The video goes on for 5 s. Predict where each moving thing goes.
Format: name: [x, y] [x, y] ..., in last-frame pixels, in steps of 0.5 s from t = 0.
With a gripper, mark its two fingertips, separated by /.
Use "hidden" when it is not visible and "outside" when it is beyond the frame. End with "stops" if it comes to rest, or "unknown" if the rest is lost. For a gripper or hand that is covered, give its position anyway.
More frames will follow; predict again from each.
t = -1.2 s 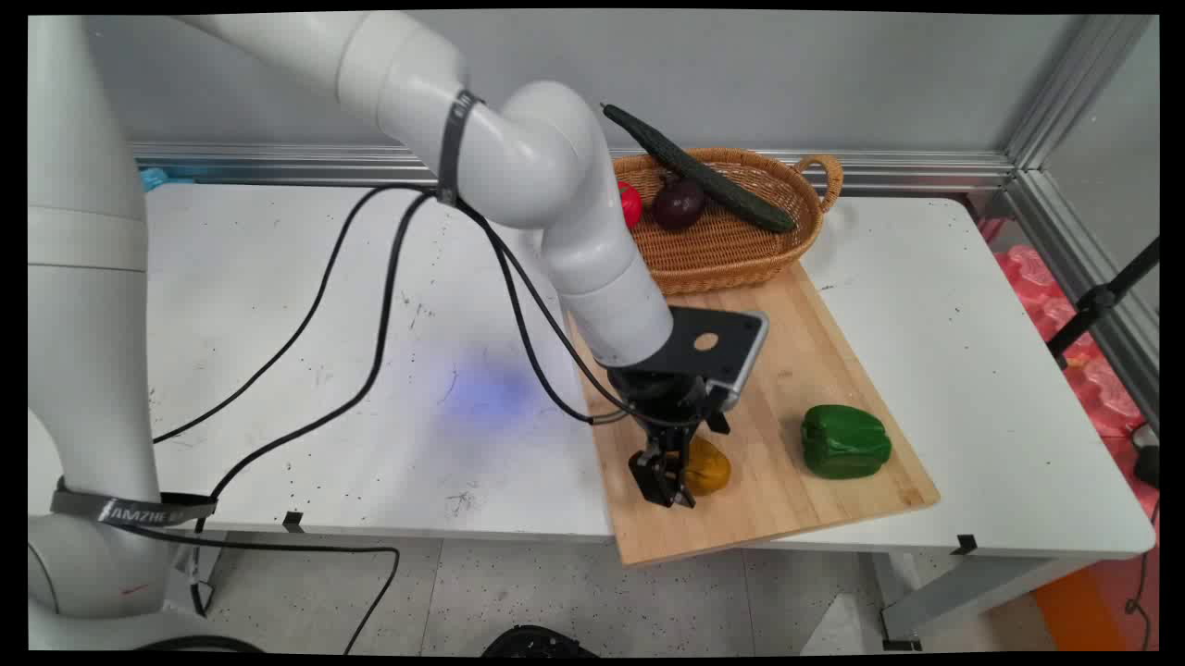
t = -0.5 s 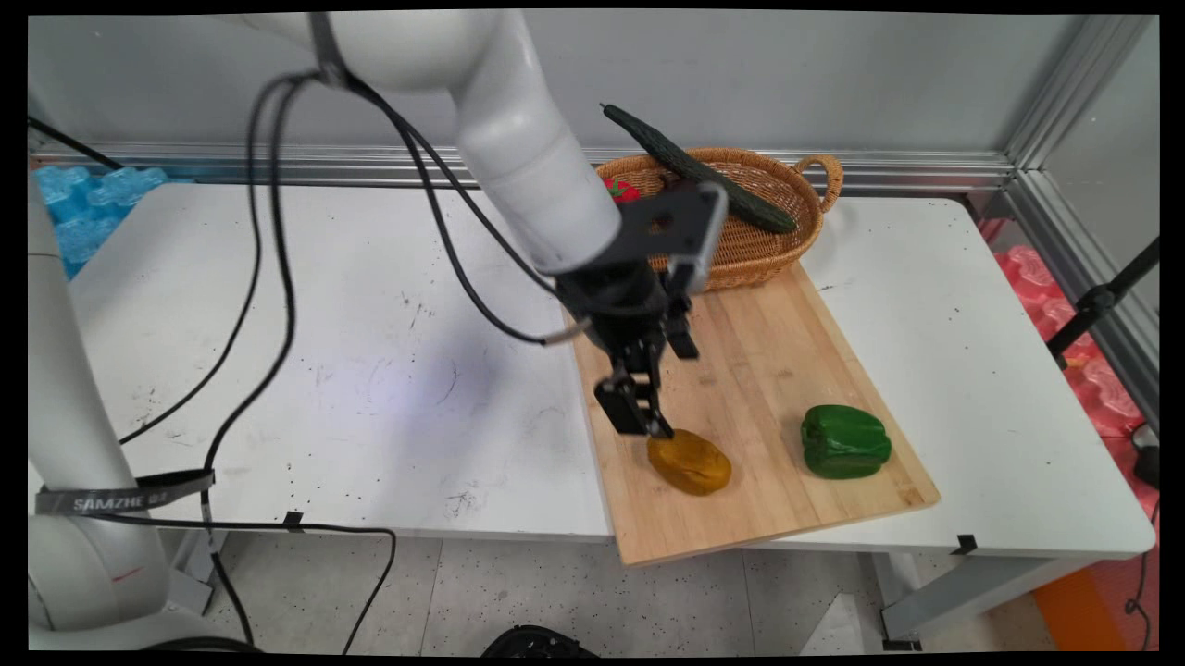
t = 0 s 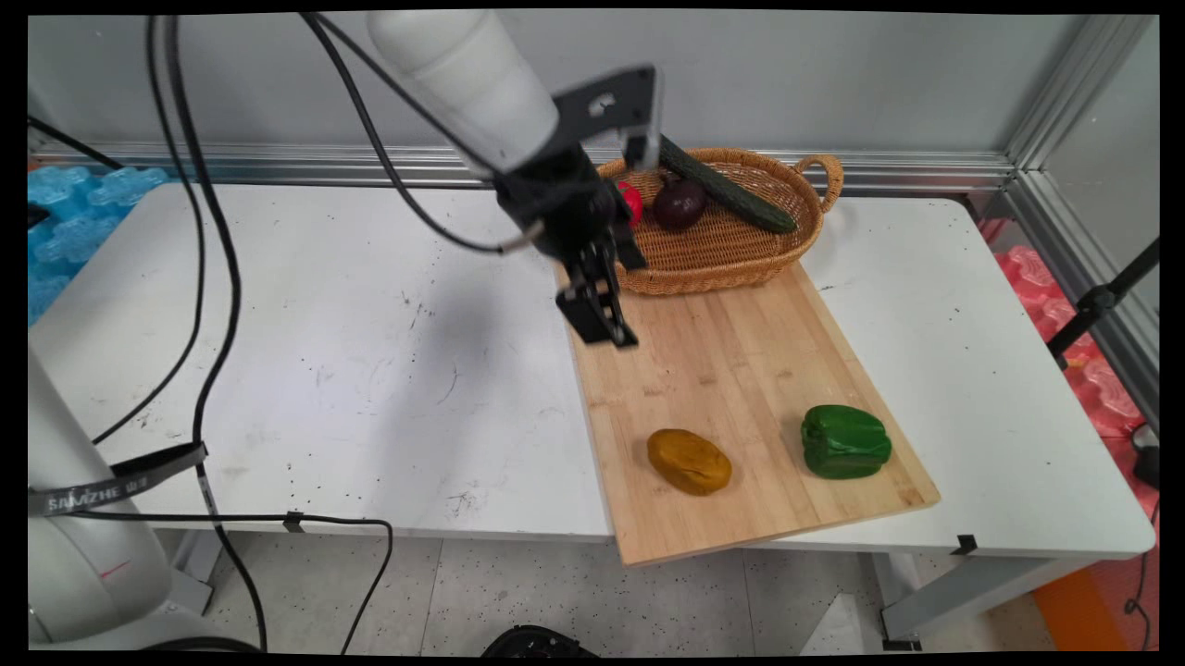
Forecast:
dark green cucumber: [700, 174] [700, 174] [700, 174] [700, 174] [700, 174] [700, 174] [700, 174] [700, 174] [697, 174] [698, 167] [695, 148]
black robot gripper: [628, 346]/[639, 268] [617, 252]/[613, 183] [650, 199]/[629, 144] [696, 179]/[672, 134] [727, 181]/[704, 140] [729, 198]/[715, 157] [726, 216]/[722, 172] [723, 224]/[726, 184] [722, 214]/[729, 186] [725, 203]/[733, 175] [724, 185]/[732, 156]

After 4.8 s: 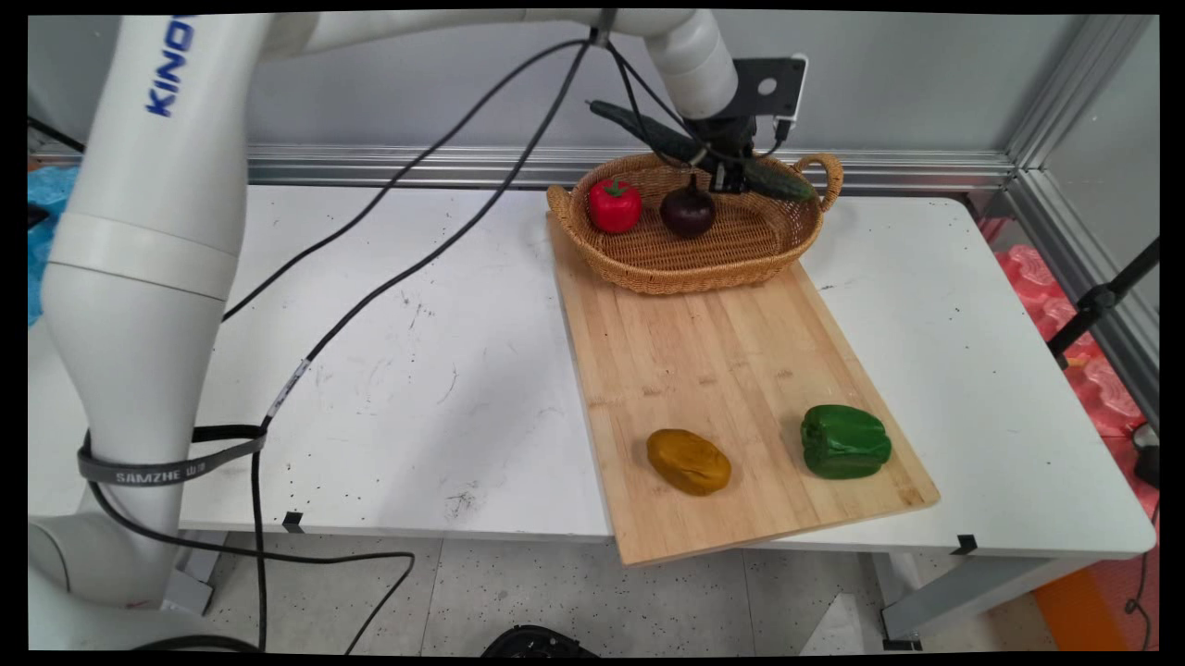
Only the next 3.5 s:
dark green cucumber: [702, 157] [688, 142] [679, 142] [670, 165] [666, 223] [673, 280] [679, 314] [681, 339]
black robot gripper: [728, 192]/[735, 165] [721, 179]/[728, 149] [717, 178]/[723, 148] [714, 200]/[719, 169] [716, 258]/[721, 225] [727, 316]/[732, 281] [731, 353]/[739, 318] [730, 378]/[737, 343]

